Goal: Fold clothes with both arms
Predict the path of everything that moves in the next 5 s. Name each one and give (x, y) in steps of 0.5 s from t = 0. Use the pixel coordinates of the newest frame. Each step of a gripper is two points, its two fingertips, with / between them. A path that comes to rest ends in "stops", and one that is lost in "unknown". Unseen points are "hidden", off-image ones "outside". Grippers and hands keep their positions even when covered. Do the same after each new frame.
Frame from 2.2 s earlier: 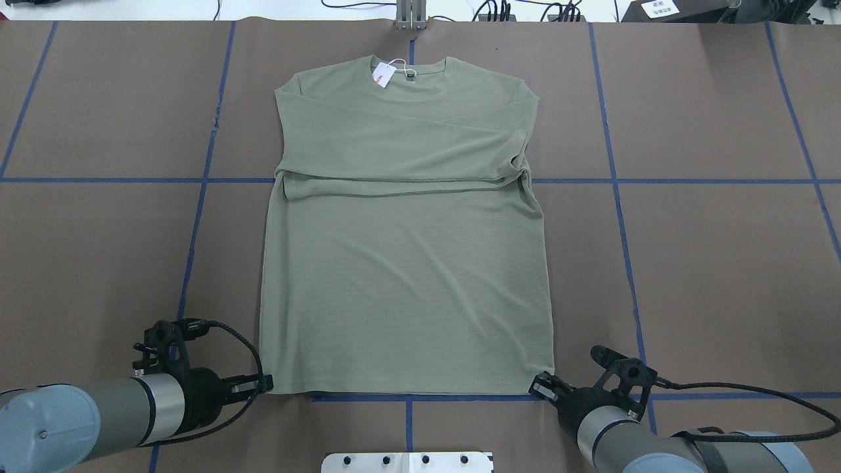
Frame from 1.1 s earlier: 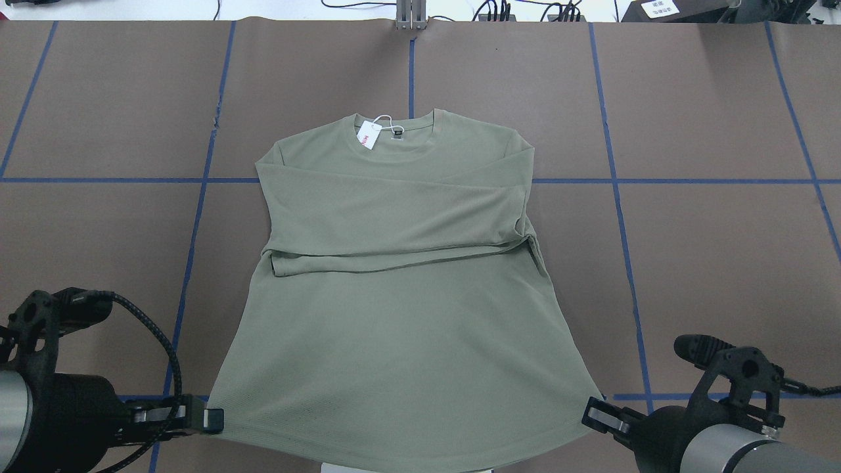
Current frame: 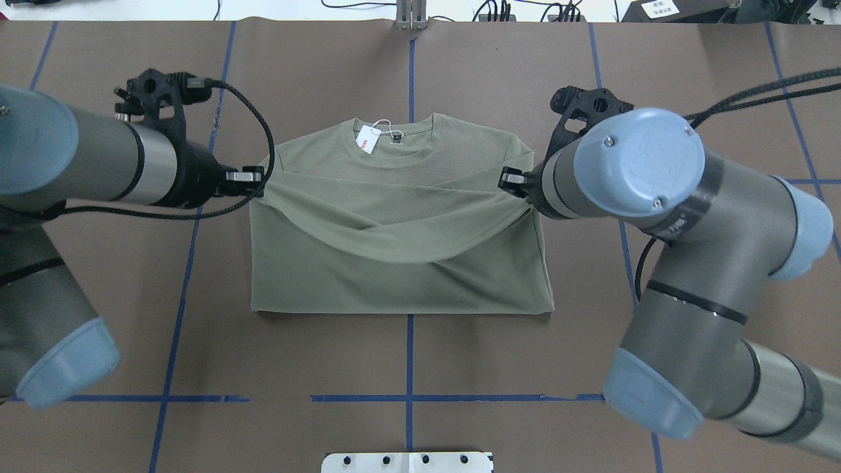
olive green shirt: (399, 219) (397, 209) (396, 204) (396, 204) (396, 204) (396, 204) (396, 204) (396, 204) (396, 204) (396, 204) (387, 204)
robot's left gripper: (259, 195)/(262, 195) (252, 136)/(254, 135) (252, 140)/(254, 140) (252, 140)/(257, 140) (236, 141)/(274, 146) (227, 204)/(272, 208) (247, 257)/(286, 257) (257, 274)/(291, 273) (254, 287)/(286, 286) (263, 288)/(279, 287) (254, 283)/(255, 283)
robot's right gripper: (529, 200)/(530, 200) (517, 134)/(518, 135) (517, 116)/(518, 117) (523, 118)/(527, 119) (508, 123)/(542, 127) (507, 126)/(556, 131) stops

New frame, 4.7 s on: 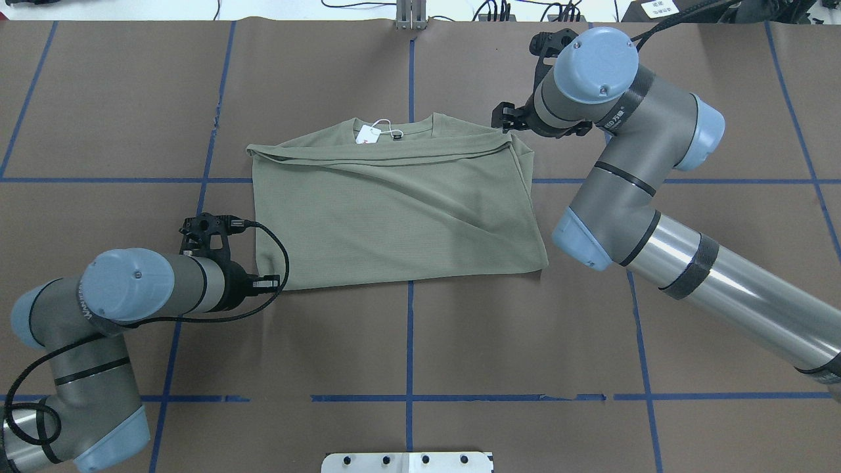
olive green shirt: (396, 204) (380, 205) (343, 190) (314, 174) (304, 166) (304, 166) (304, 166) (304, 166) (304, 166) (304, 166) (314, 175)
robot's left gripper: (268, 286)/(272, 286) (231, 262)/(233, 263) (176, 169)/(177, 169) (185, 91)/(186, 91) (189, 74)/(203, 78) (176, 86)/(218, 100) (180, 93)/(221, 105) stops
robot's right gripper: (505, 128)/(554, 133) (504, 130)/(553, 134) (502, 131)/(551, 136) (499, 132)/(547, 137) (467, 138)/(516, 147) (401, 146)/(445, 160) (386, 168)/(418, 178) (393, 180)/(418, 186) (399, 187)/(416, 190) (406, 189)/(410, 190) (407, 188)/(407, 188)

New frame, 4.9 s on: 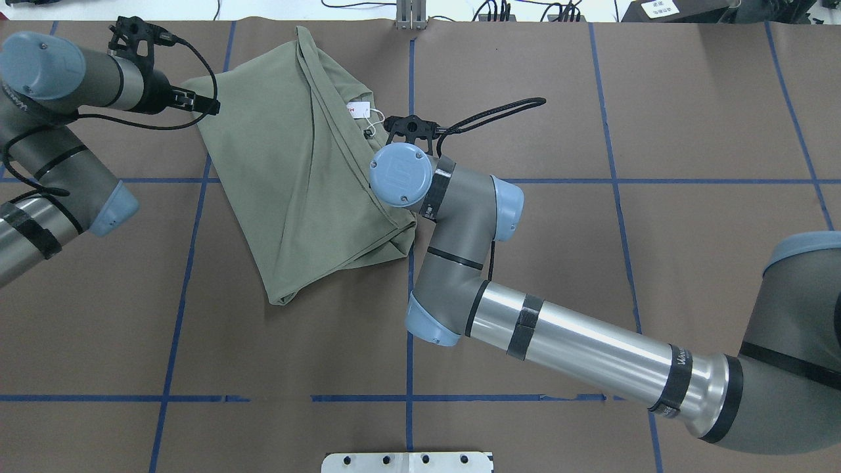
olive green shirt: (304, 166) (341, 199) (379, 232) (392, 247) stops
robot's right gripper: (406, 188)/(406, 188) (434, 210)/(434, 210) (479, 288)/(479, 288) (479, 326)/(479, 326) (459, 321)/(481, 321) (426, 305)/(477, 296) (422, 307)/(466, 297) (431, 305)/(467, 297) (436, 304)/(467, 297) (443, 301)/(471, 293) (466, 297)/(490, 290)

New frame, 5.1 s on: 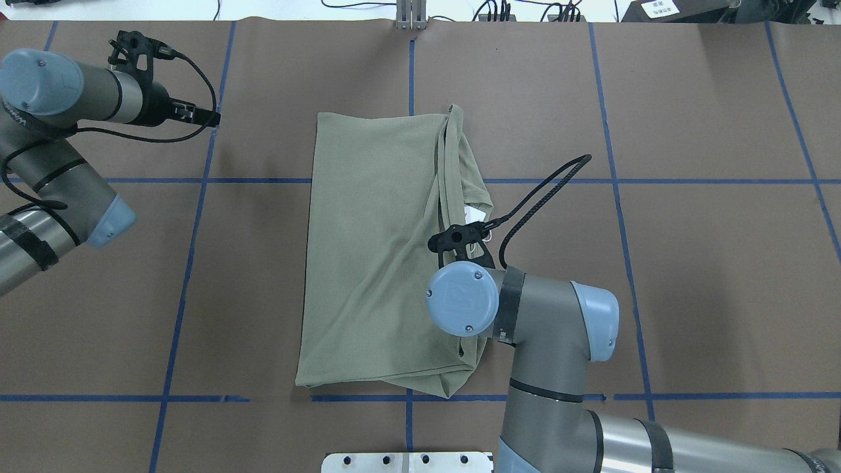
robot's left gripper: (179, 107)/(219, 120) (179, 107)/(219, 120) (180, 108)/(219, 121) (181, 111)/(221, 124) (182, 113)/(222, 125) (182, 113)/(222, 126) (184, 112)/(223, 124) (201, 140)/(241, 142) (226, 235)/(269, 227) (273, 326)/(312, 304) (289, 371)/(323, 345)
robot's right gripper: (480, 296)/(498, 291) (517, 292)/(517, 292) (472, 276)/(499, 269) (440, 247)/(468, 241) (449, 245)/(476, 239) (482, 236)/(499, 233) (510, 223)/(527, 219) (468, 233)/(520, 234) (450, 276)/(500, 293) (456, 299)/(500, 323) (457, 298)/(500, 322)

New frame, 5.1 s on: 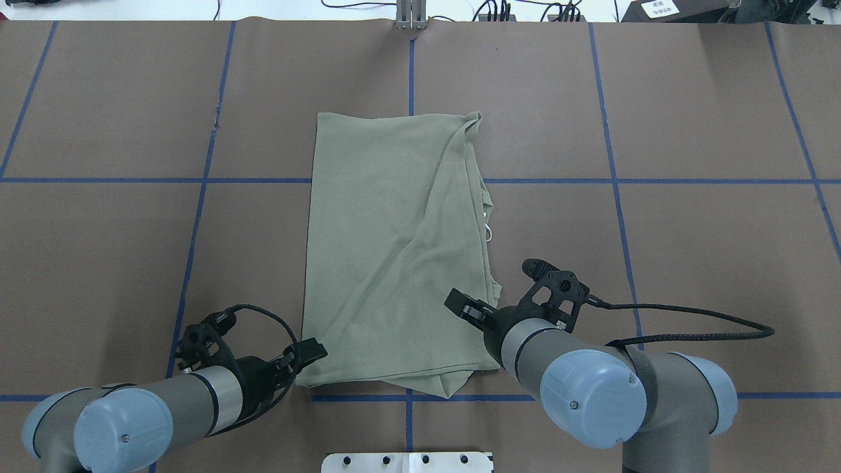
robot's left gripper: (290, 375)/(324, 350) (294, 387)/(328, 362) (305, 392)/(334, 371) (320, 381)/(325, 378) (307, 383)/(329, 368) (298, 386)/(331, 364) (296, 385)/(330, 364) (297, 386)/(329, 366) (307, 380)/(323, 371) (318, 372)/(320, 371) (319, 368)/(321, 367)
robot's right gripper: (457, 298)/(500, 322) (457, 298)/(500, 322) (455, 301)/(499, 325) (454, 307)/(497, 331) (453, 308)/(496, 332) (453, 309)/(496, 333) (453, 310)/(496, 333) (453, 310)/(497, 334) (451, 314)/(494, 338) (447, 334)/(478, 356) (448, 350)/(480, 372)

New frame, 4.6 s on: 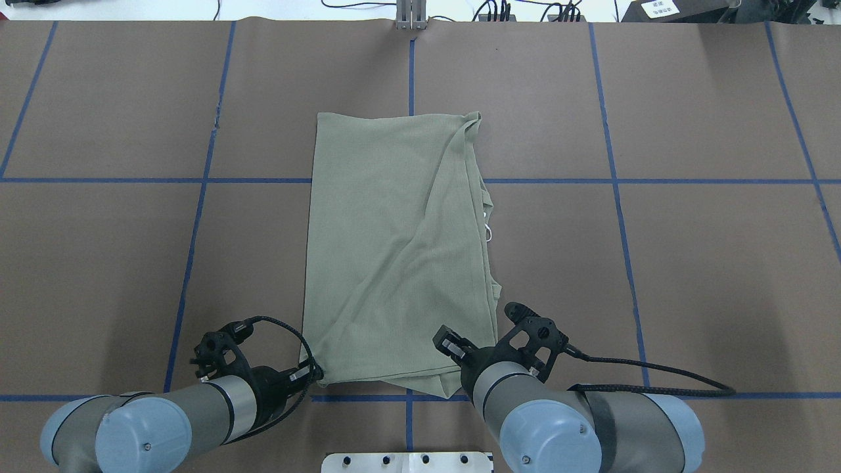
olive green shirt: (398, 252) (398, 252) (398, 252) (398, 252) (398, 252) (399, 250) (405, 286) (407, 298) (405, 285) (403, 275) (401, 267)
robot's left gripper: (319, 371)/(320, 370) (319, 367)/(320, 366) (318, 367)/(320, 366) (318, 366)/(320, 365) (318, 366)/(320, 365) (321, 364)/(323, 363) (315, 381)/(317, 380) (301, 378)/(304, 377) (317, 327)/(320, 326) (333, 264)/(335, 263) (328, 237)/(330, 237)
robot's right gripper: (447, 338)/(479, 360) (448, 351)/(479, 373) (448, 355)/(480, 378) (450, 358)/(477, 379) (460, 365)/(464, 368) (459, 356)/(461, 357) (485, 365)/(487, 367) (499, 367)/(501, 369) (473, 299)/(475, 300) (462, 263)/(464, 264) (453, 230)/(455, 232)

